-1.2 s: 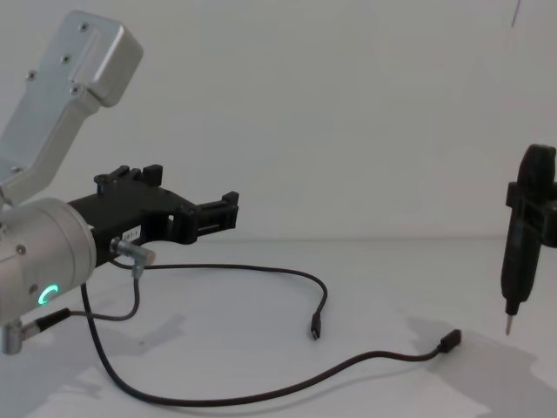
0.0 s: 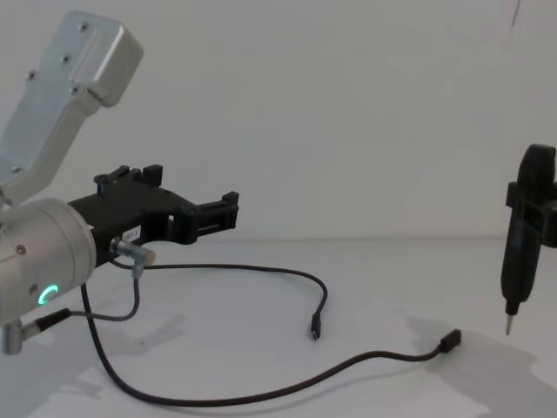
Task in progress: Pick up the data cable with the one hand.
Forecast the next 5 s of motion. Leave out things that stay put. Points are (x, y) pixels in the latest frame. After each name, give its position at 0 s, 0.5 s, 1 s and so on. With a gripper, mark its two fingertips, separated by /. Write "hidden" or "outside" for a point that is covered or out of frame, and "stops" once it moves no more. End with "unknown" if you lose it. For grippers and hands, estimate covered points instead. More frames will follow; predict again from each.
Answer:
black data cable: (254, 345) (254, 345) (254, 345) (254, 345) (254, 345) (254, 345) (254, 345) (253, 344) (250, 343) (246, 337) (238, 326)
black test pen: (526, 233) (526, 233) (526, 233) (526, 233) (526, 233) (526, 233) (526, 233) (526, 233) (526, 233) (522, 217) (513, 179)
left gripper: (231, 209)/(154, 178) (268, 232)/(192, 200) (304, 255)/(231, 222) (336, 281)/(264, 246) (364, 310)/(293, 273) (385, 343)/(315, 302) (401, 363)/(332, 322) (399, 365)/(348, 333) (387, 359)/(363, 343) (375, 345)/(367, 339) (361, 320)/(354, 314)
right gripper: (513, 196)/(535, 191) (513, 196)/(535, 191) (513, 196)/(535, 191) (513, 196)/(535, 191) (513, 196)/(535, 191) (513, 196)/(535, 191) (513, 196)/(535, 191) (513, 196)/(535, 191) (513, 196)/(535, 191) (509, 181)/(532, 176) (500, 143)/(525, 138)

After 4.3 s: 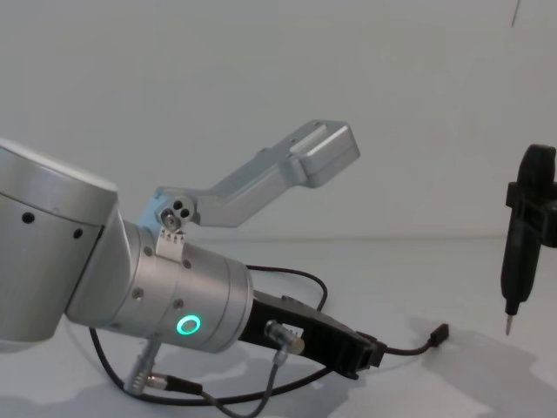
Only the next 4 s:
black data cable: (249, 342) (241, 330) (234, 318) (230, 312) stops
black test pen: (526, 233) (517, 195) (507, 157) (488, 143) (470, 148) (460, 153) (452, 157) (449, 159) (446, 160)
left gripper: (380, 355)/(372, 349) (367, 330)/(359, 324) (353, 305)/(346, 299) (347, 290)/(340, 284) (344, 285)/(337, 278) stops
right gripper: (513, 196)/(535, 191) (504, 158)/(528, 153) (495, 120)/(521, 115) (476, 107)/(502, 104) (458, 113)/(485, 110) (448, 119)/(474, 115) (441, 123)/(467, 120) (438, 125)/(464, 121) (435, 126)/(461, 122)

